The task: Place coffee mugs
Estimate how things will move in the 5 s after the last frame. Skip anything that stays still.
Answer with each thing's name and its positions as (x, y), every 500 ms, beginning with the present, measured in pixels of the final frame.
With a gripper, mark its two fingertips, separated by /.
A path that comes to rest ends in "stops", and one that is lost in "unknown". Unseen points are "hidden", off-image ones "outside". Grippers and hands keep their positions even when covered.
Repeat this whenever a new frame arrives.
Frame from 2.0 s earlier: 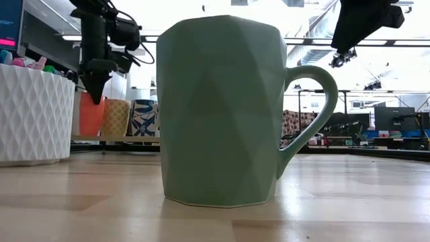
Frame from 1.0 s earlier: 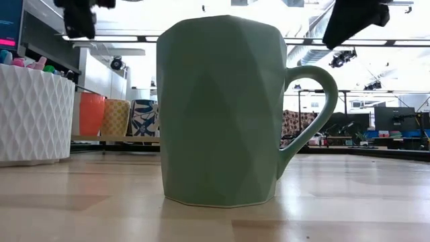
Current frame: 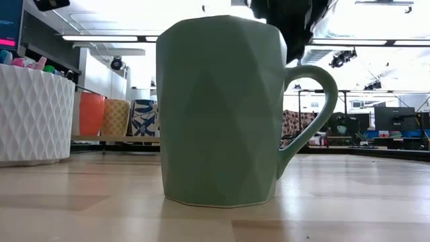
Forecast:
blue mug with white handle: hidden hidden hidden (263, 129) hidden hidden hidden (177, 109) (175, 125) (176, 129) (175, 131)
robot's left gripper: outside outside (57, 0)/outside (61, 4)/outside (64, 5)/outside (79, 11)/(77, 5) (110, 20)/(109, 16) (99, 7)/(98, 1) (92, 5)/outside stops
robot's right gripper: (255, 86)/(257, 88) (255, 113)/(255, 113) (251, 113)/(250, 113) (252, 138)/(252, 137) (243, 134)/(243, 133) (198, 83)/(198, 83) (188, 90)/(188, 90) (169, 110)/(169, 110) (167, 124)/(167, 124) (167, 129)/(167, 129) (166, 131)/(167, 131)

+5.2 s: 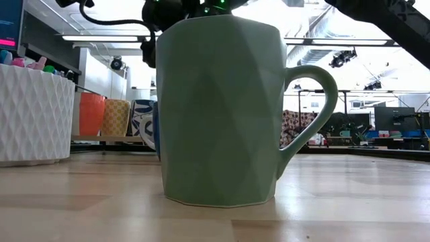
green faceted mug: (228, 111) (228, 111) (228, 111) (228, 111) (228, 111) (228, 111) (228, 111) (228, 111) (220, 111) (186, 118) (161, 126)
robot's right gripper: (165, 131)/(169, 131) (164, 89)/(167, 92) (221, 88)/(222, 90) (237, 76)/(241, 77) (215, 58)/(219, 64) (213, 68)/(216, 76) (205, 103)/(208, 108) (207, 132)/(211, 134) (206, 137)/(208, 138) (191, 138)/(191, 138) (165, 134)/(165, 134)

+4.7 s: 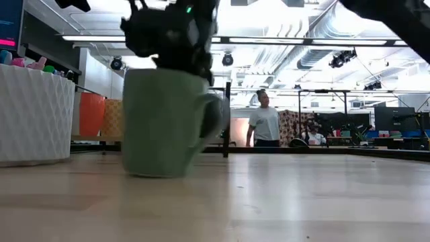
green faceted mug: (168, 122) (160, 124) (154, 125) (149, 126) (144, 127) stops
blue mug with white handle: hidden (174, 132) (174, 132) (174, 132) (174, 132) (174, 132) (174, 132) (174, 132) (174, 132) (173, 131) (166, 115)
robot's left gripper: (88, 9)/(86, 4) (88, 9)/(86, 4) (88, 9)/(86, 4) (88, 9)/(86, 4) (89, 9)/(86, 4) (102, 2)/outside (160, 30)/(160, 26) (172, 90)/(174, 88) (167, 104)/(170, 102) (167, 129)/(170, 128) (163, 126)/(163, 126)
robot's right gripper: (170, 135)/(170, 135) (164, 134)/(164, 134) (146, 128)/(150, 130) (192, 60)/(195, 64) (299, 88)/(297, 89) (278, 56)/(277, 63) (275, 53)/(273, 60) (282, 77)/(280, 83) (283, 81)/(282, 88) (285, 85)/(283, 91) (288, 92)/(287, 98)

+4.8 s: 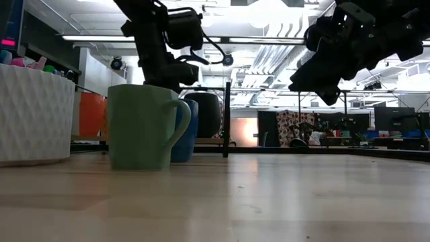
blue mug with white handle: (172, 131) (157, 90) (150, 90) (146, 96) hidden hidden hidden hidden hidden hidden hidden
robot's left gripper: (171, 126)/(172, 126) (153, 97)/(153, 97) (137, 87)/(137, 87) (148, 94)/(148, 94) (153, 103)/(153, 103) (158, 110)/(158, 110) (157, 110)/(158, 110) (158, 107)/(160, 107) (155, 86)/(157, 86) (150, 49)/(150, 45) (161, 26)/(161, 21)
robot's right gripper: (287, 90)/(286, 96) (288, 98)/(288, 103) (288, 98)/(288, 104) (289, 98)/(288, 103) (288, 97)/(288, 103) (289, 98)/(288, 104) (289, 98)/(289, 104) (289, 98)/(289, 104) (289, 99)/(289, 105) (290, 100)/(290, 106) (291, 102)/(291, 108)

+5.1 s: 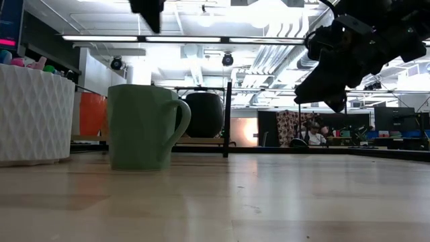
green faceted mug: (144, 127) (144, 127) (144, 127) (146, 127) (149, 127) (147, 104) (123, 47) (127, 69) (119, 102) (121, 107) (123, 111)
robot's left gripper: (157, 31)/(157, 26) (134, 67)/(132, 63) (137, 81)/(134, 78) (139, 103)/(135, 101) (155, 128)/(153, 127) (159, 103)/(159, 103) (125, 46)/(125, 46) (126, 66)/(126, 66) (119, 101)/(119, 101) (121, 109)/(121, 109) (124, 110)/(124, 110)
robot's right gripper: (292, 104)/(292, 109) (296, 104)/(296, 110) (298, 104)/(297, 110) (298, 105)/(298, 111) (299, 106)/(299, 112) (301, 109)/(301, 115) (301, 108)/(300, 114) (298, 105)/(298, 111) stops

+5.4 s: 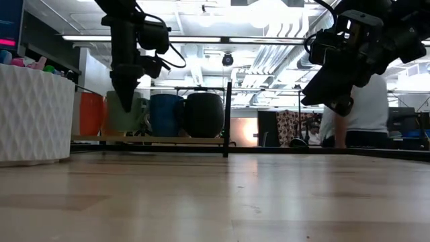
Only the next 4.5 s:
robot's left gripper: (128, 110)/(128, 110) (127, 110)/(128, 110) (126, 109)/(127, 109) (122, 108)/(123, 108) (123, 91)/(124, 91) (161, 58)/(162, 56) (155, 46)/(155, 43) (82, 73)/(84, 74) (65, 76)/(69, 77) (57, 85)/(60, 87)
robot's right gripper: (300, 104)/(299, 111) (300, 104)/(299, 111) (301, 104)/(300, 111) (301, 104)/(300, 111) (301, 104)/(300, 111) (297, 106)/(296, 112) (300, 113)/(300, 118) stops

